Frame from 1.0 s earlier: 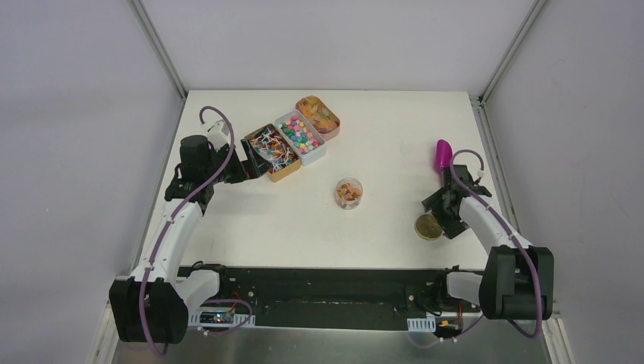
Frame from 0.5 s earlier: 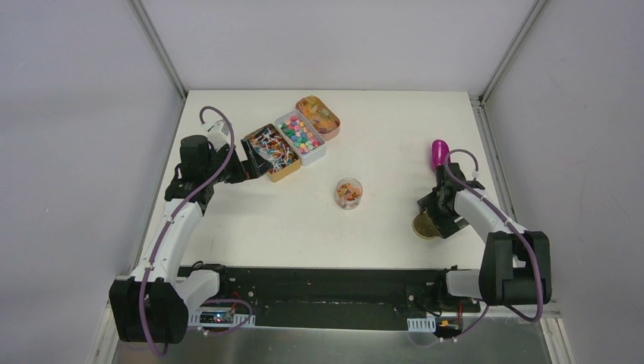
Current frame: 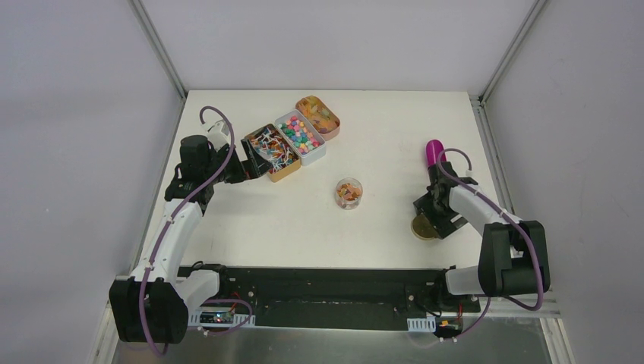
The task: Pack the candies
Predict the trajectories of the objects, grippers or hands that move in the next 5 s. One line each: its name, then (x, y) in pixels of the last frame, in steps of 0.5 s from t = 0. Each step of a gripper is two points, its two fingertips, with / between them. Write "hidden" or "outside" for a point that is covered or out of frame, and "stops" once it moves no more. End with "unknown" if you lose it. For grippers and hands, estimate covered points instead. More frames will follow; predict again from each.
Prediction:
gold round lid: (426, 226) (424, 223) (408, 212) (383, 199) (359, 186) (354, 187) stops
robot's left gripper: (249, 170)/(270, 164) (249, 170)/(270, 164) (249, 170)/(270, 164) (249, 170)/(270, 164) (249, 170)/(270, 164) (249, 170)/(270, 164) (249, 170)/(270, 164) (249, 170)/(270, 164) (248, 172)/(268, 164) (268, 176)/(283, 171) (287, 182)/(301, 177)
robot's right gripper: (421, 215)/(436, 235) (419, 215)/(435, 234) (410, 196)/(429, 211) (372, 176)/(396, 182) (345, 178)/(370, 178) (342, 182)/(366, 181) (339, 185)/(364, 184) (338, 185)/(366, 183) (340, 176)/(368, 174) (359, 178)/(360, 178) (345, 185)/(345, 185)

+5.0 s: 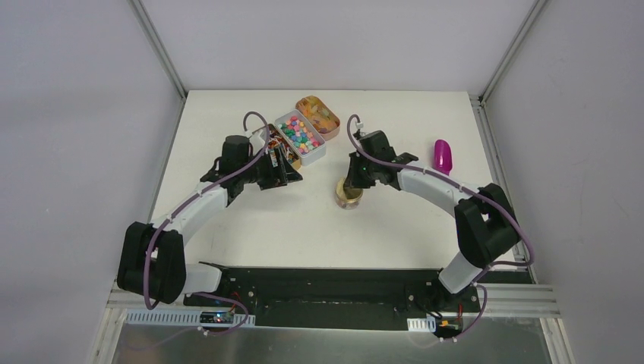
robot's left gripper: (286, 182)/(300, 177) (298, 182)/(311, 177) (316, 180)/(328, 176) (324, 187)/(334, 184) (328, 187)/(336, 185) (333, 186)/(336, 185) (330, 192)/(340, 190) (340, 185)/(340, 185) (337, 183)/(344, 180) (319, 155)/(339, 154) (284, 130)/(311, 133)
robot's right gripper: (345, 185)/(345, 185) (344, 184)/(347, 184) (363, 180)/(369, 181) (361, 188)/(366, 188) (360, 191)/(363, 191) (361, 192)/(363, 192) (362, 193)/(363, 193) (363, 197)/(363, 198) (364, 204)/(368, 206) (374, 185)/(400, 189) (400, 169)/(429, 174)

